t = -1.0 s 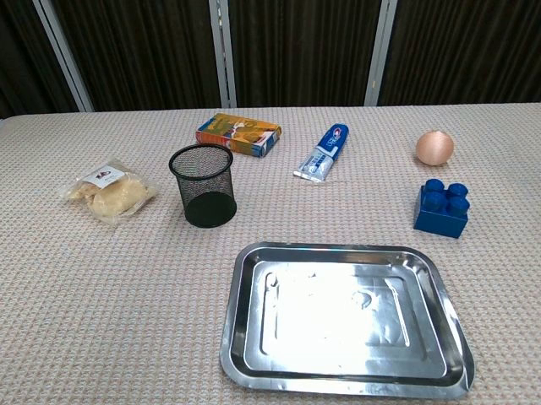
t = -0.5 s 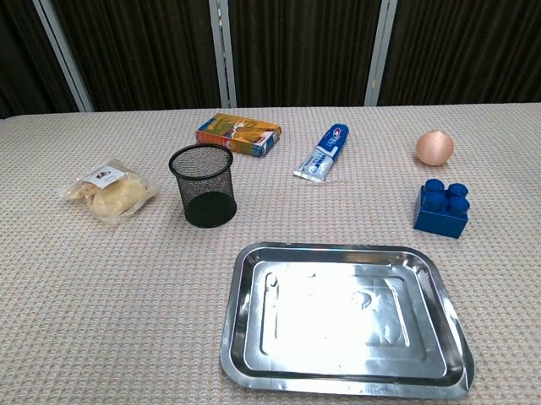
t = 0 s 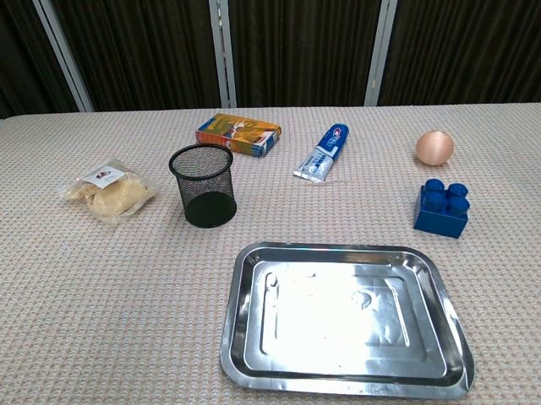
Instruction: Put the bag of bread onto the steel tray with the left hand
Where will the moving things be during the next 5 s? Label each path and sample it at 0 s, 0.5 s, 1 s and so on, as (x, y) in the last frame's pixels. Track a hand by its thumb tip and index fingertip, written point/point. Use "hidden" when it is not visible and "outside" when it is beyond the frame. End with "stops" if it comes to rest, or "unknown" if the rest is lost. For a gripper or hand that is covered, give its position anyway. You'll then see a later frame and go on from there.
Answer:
clear bag of bread: (111, 192) (111, 192) (111, 192) (111, 192) (124, 190) (144, 180) (187, 198) (274, 228) (342, 336) (352, 339) (352, 339)
robot hand with orange fingertips: outside (0, 224)/(47, 152) (69, 213)/(112, 141) (97, 211)/(129, 151) (129, 202)/(145, 167) (148, 195)/(168, 149) (181, 216)/(212, 160) (261, 249)/(300, 191) (295, 277)/(369, 170) (197, 213)/(258, 117) (40, 171)/(85, 73)

